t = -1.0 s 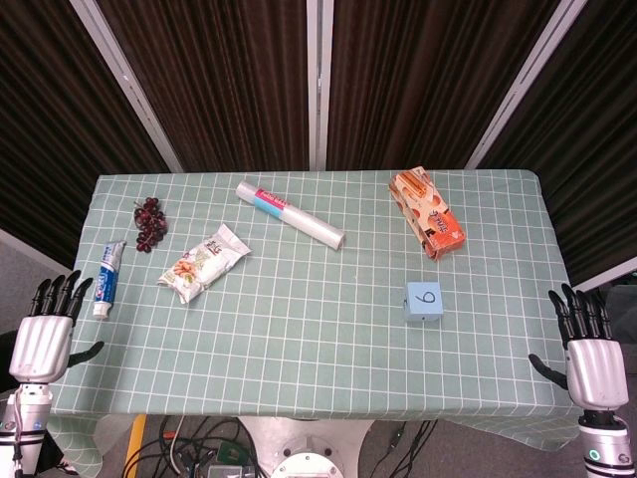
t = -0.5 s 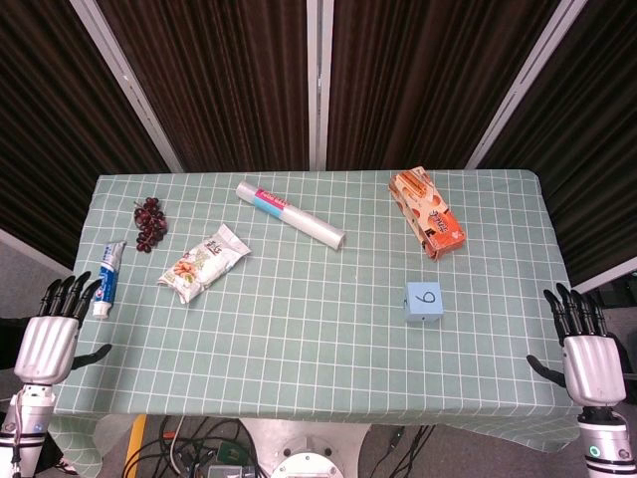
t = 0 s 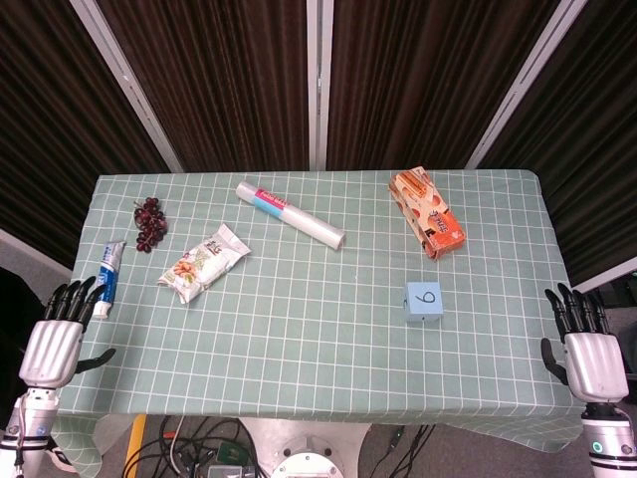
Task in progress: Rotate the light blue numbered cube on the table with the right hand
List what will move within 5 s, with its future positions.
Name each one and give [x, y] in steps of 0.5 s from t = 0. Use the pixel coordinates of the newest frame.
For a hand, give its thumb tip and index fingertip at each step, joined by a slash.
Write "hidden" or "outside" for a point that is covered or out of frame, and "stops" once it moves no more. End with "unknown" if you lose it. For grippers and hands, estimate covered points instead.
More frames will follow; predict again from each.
light blue numbered cube: [423, 302] [423, 302] [422, 302] [414, 304] [397, 302] [387, 299] [383, 298] [382, 296] [382, 294] [382, 288] [385, 282]
left robot hand: [114, 351]/[105, 285] [117, 352]/[108, 287] [113, 353]/[104, 288] [109, 354]/[100, 289] [105, 353]/[96, 288] [98, 353]/[87, 287] [94, 352]/[81, 286] [94, 352]/[81, 285] [97, 352]/[84, 286] [93, 353]/[79, 287] [90, 355]/[75, 288]
right robot hand: [545, 340]/[546, 290] [535, 335]/[518, 282] [493, 326]/[471, 296] [452, 333]/[432, 310] [428, 333]/[403, 314] [396, 323]/[372, 305] [380, 314]/[356, 297] [381, 310]/[356, 293] [388, 310]/[368, 298] [382, 301]/[362, 286] [385, 292]/[367, 273]

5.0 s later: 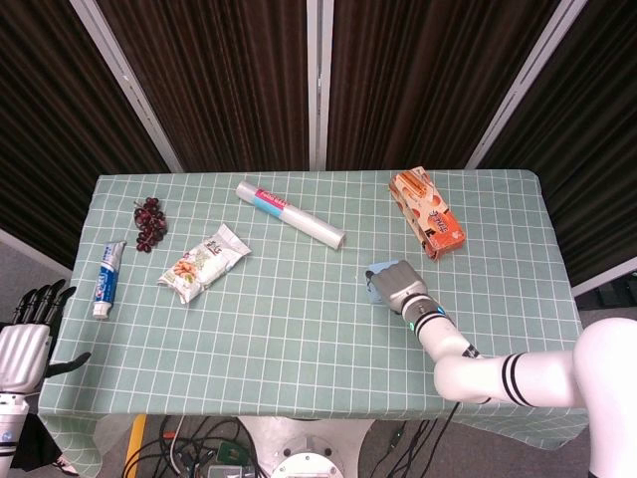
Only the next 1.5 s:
left robot hand: [90, 355]/[75, 288] [90, 354]/[75, 287] [98, 355]/[86, 288] [108, 356]/[99, 290]
right robot hand: [385, 292]/[367, 273] [394, 285]/[372, 260] [439, 305]/[425, 260] [503, 340]/[505, 275]

